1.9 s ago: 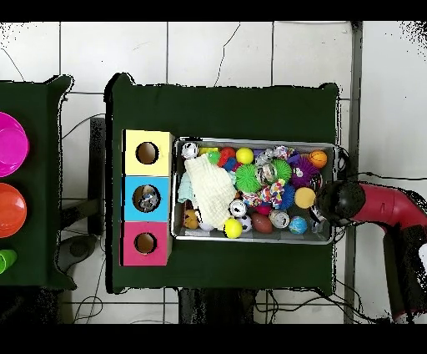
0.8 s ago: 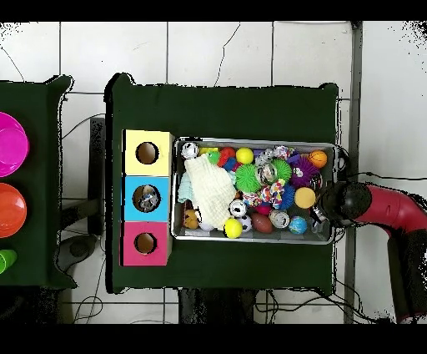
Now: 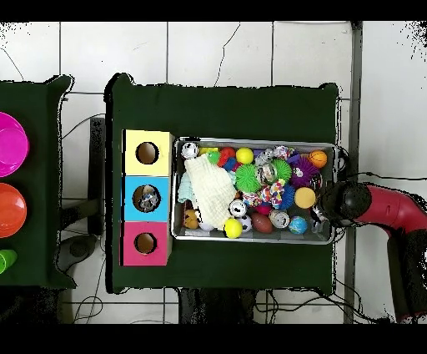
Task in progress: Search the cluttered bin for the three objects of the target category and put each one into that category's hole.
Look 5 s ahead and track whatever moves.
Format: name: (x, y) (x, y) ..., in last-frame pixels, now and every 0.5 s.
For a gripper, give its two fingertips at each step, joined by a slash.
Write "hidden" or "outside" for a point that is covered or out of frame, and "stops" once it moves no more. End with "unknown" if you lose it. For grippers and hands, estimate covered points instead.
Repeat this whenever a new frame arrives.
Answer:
small clear plastic bottle: (319, 221) (318, 223) (319, 225) (323, 229) (333, 225) (336, 201) (318, 169) (287, 160) (245, 156) (206, 160) (193, 164)
gripper: (317, 213)/(326, 207) (320, 210)/(320, 210) (319, 210)/(320, 210) (321, 219)/(321, 218) (341, 227)/(341, 227) (348, 208)/(348, 208) (336, 175)/(337, 175) (305, 166)/(305, 166) (259, 160)/(260, 160) (214, 162)/(214, 162) (201, 168)/(201, 168)

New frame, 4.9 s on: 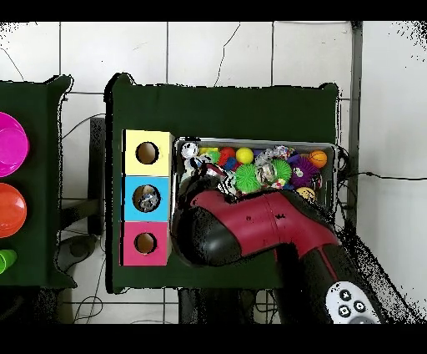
small clear plastic bottle: (193, 164) (190, 158) (189, 161) (188, 173) (179, 185) (164, 192) (151, 192) (145, 179) (146, 177) (153, 183) (155, 185)
gripper: (201, 168)/(201, 168) (204, 169)/(204, 169) (188, 168)/(189, 168) (197, 174)/(197, 174) (189, 186)/(189, 186) (171, 195)/(172, 195) (162, 198)/(162, 198) (147, 183)/(148, 183) (145, 182)/(145, 182) (155, 190)/(155, 189) (154, 192)/(154, 192)

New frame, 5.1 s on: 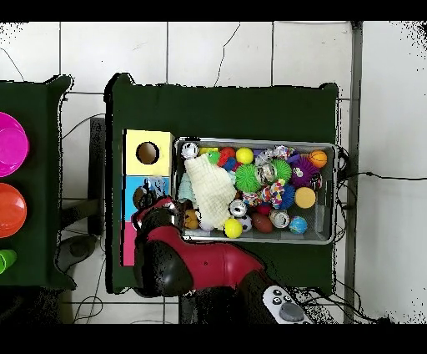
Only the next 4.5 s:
small clear plastic bottle: (155, 185) (152, 186) (150, 187) (149, 191) (147, 198) (147, 203) (148, 205) (149, 202) stops
gripper: (153, 192)/(153, 192) (148, 193)/(148, 193) (147, 194)/(147, 194) (145, 204)/(145, 204) (141, 212)/(141, 212) (144, 217)/(144, 217) (151, 219)/(151, 219) (154, 218)/(154, 218) (157, 210)/(157, 210) (159, 206)/(159, 206)

